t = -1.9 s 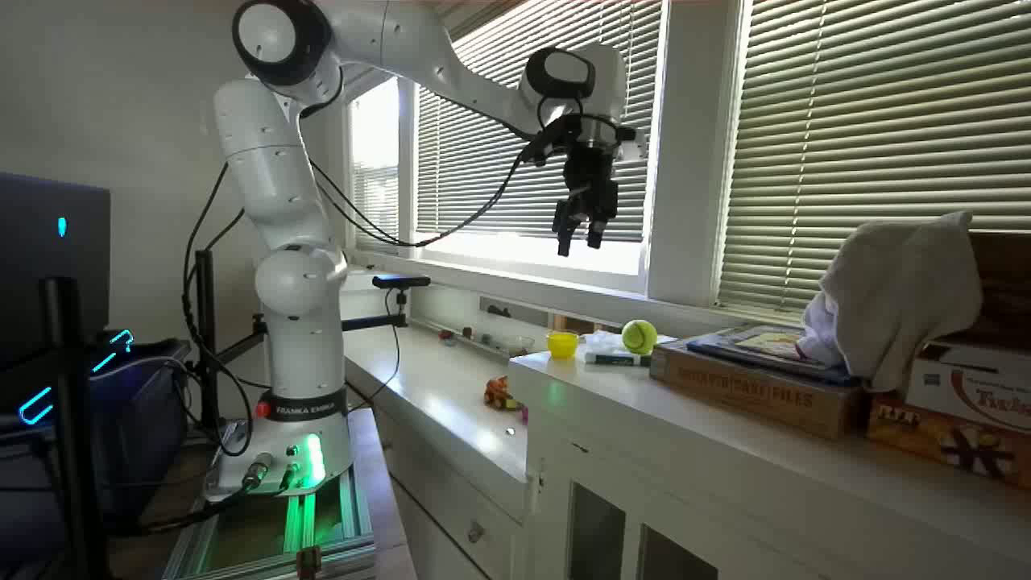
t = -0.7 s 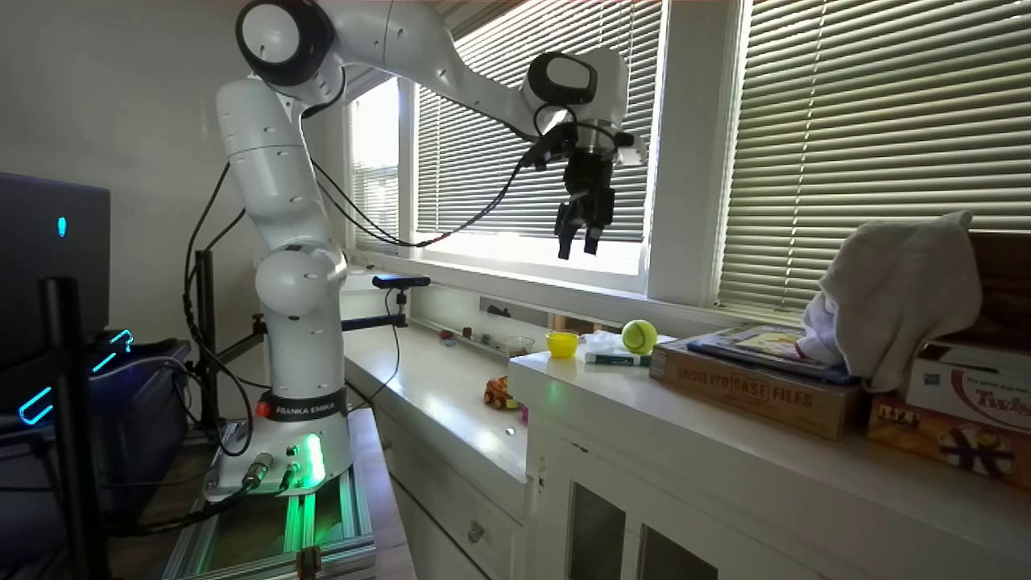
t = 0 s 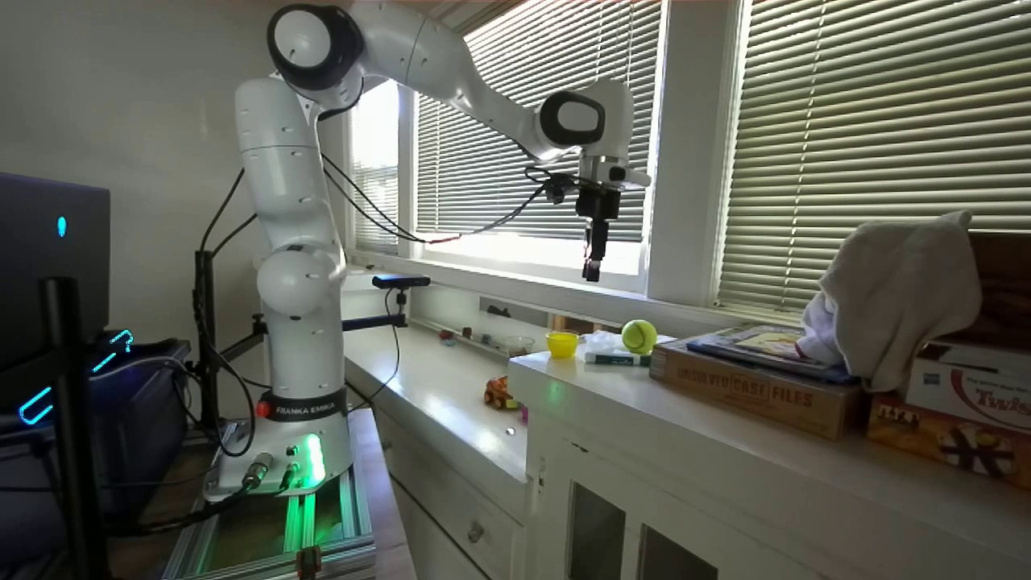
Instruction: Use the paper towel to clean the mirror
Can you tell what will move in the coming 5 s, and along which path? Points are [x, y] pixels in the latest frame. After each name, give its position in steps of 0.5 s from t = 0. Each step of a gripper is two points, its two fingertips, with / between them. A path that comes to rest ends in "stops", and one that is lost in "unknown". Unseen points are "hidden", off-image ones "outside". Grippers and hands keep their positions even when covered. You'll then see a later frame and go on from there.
gripper: [593, 280]/[589, 278] [587, 295]/[593, 291] [592, 314]/[594, 304] [589, 324]/[587, 310] [591, 327]/[587, 313] [594, 330]/[582, 315] [598, 334]/[584, 320] [605, 341]/[592, 327] [605, 351]/[591, 337] [605, 352]/[596, 345] [603, 347]/[603, 347]

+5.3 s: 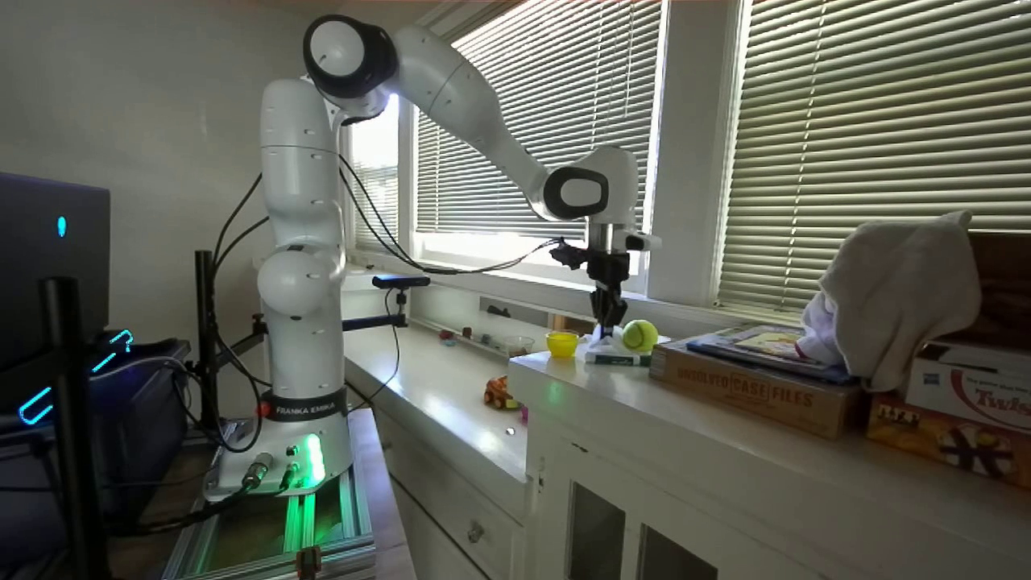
white paper towel: [611, 342] [620, 330] [623, 321] [617, 312] [611, 304] [598, 304] [575, 327] [571, 342] [579, 350] [588, 347] [599, 341]
tennis ball: [640, 337] [664, 339] [678, 340] stops
gripper: [606, 343]/[606, 343] [612, 323]/[612, 323] [616, 309]/[616, 309] [605, 290]/[605, 290] [593, 276]/[592, 276] [584, 277]/[584, 277] [566, 315]/[566, 315] [570, 342]/[570, 342] [579, 345]/[578, 345] [592, 334]/[591, 334] [606, 331]/[606, 331]

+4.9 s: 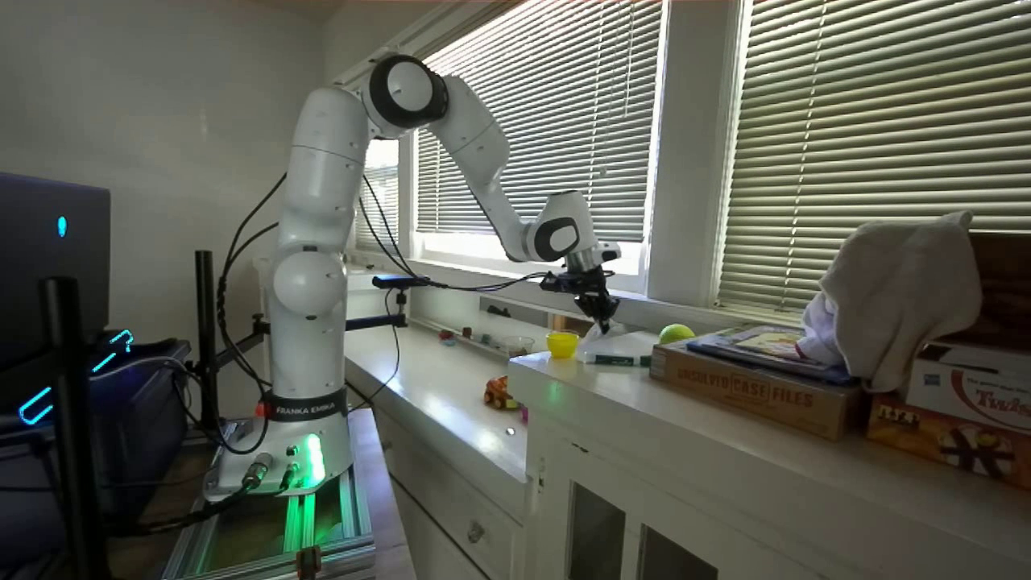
gripper: [605, 331]/[605, 331] [604, 339]/[604, 339] [605, 344]/[604, 344] [602, 346]/[602, 346] [593, 339]/[593, 339] [608, 340]/[608, 340] [614, 339]/[613, 339] [595, 336]/[594, 336] [598, 338]/[598, 338] [629, 345]/[629, 345] [616, 337]/[616, 337]

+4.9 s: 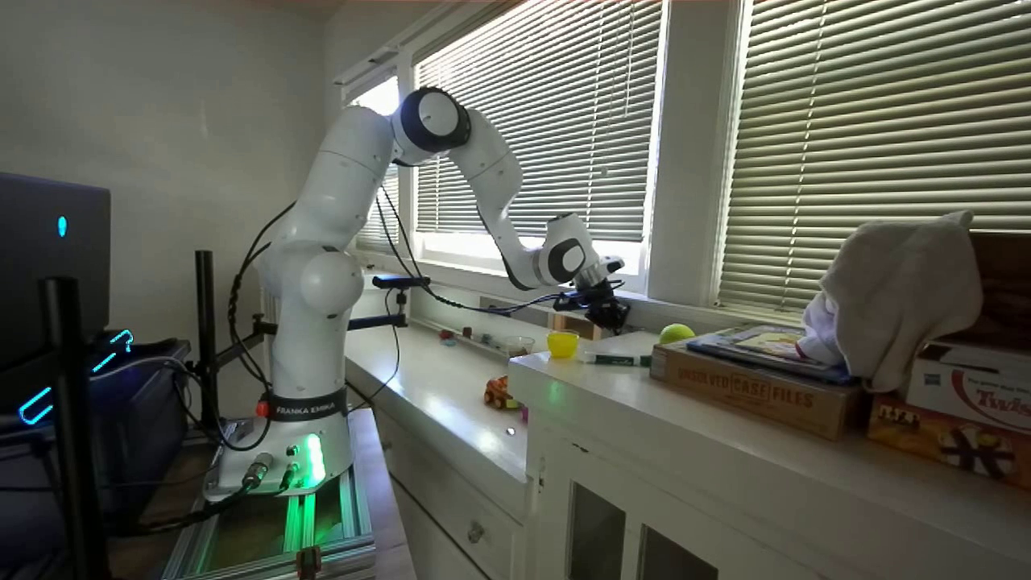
white paper towel: [615, 345] [598, 348] [593, 348] [612, 346] [617, 345] [602, 346] [599, 346] [613, 346] [612, 342] [600, 331] [608, 315]
gripper: [619, 338]/[619, 338] [596, 336]/[595, 336] [592, 335]/[591, 335] [624, 340]/[624, 340] [622, 336]/[621, 336] [602, 333]/[602, 333] [598, 332]/[597, 332] [619, 336]/[618, 336] [615, 339]/[615, 339] [594, 316]/[594, 316] [615, 282]/[615, 282]

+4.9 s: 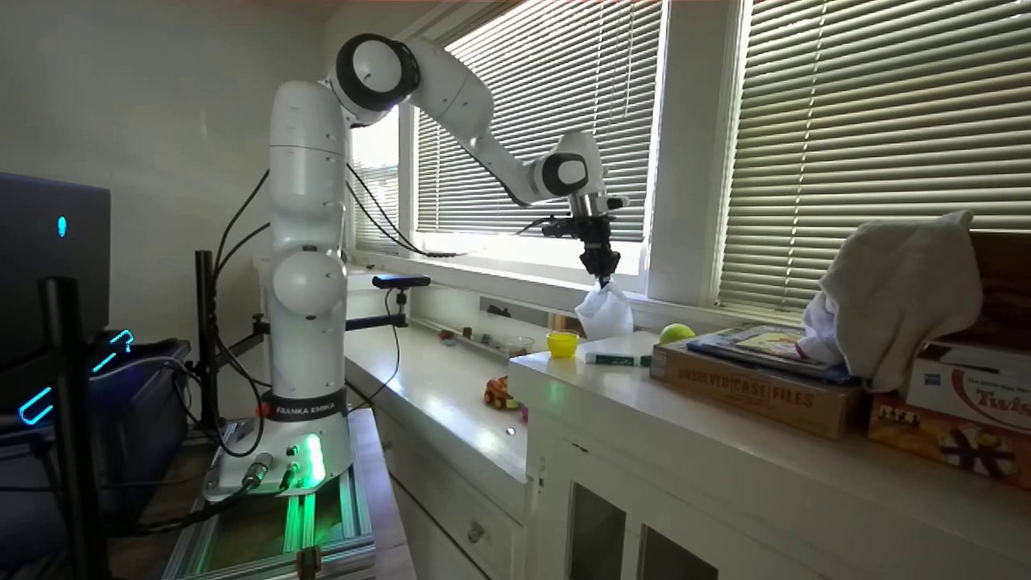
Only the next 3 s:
white paper towel: [604, 314] [618, 316] [631, 317] [633, 328] [630, 336] [625, 341] [623, 342]
gripper: [606, 291]/[606, 291] [645, 273]/[644, 273] [645, 292]/[645, 292] [631, 319]/[631, 319] [631, 335]/[629, 334] [620, 294]/[611, 290] [594, 266]/[582, 260]

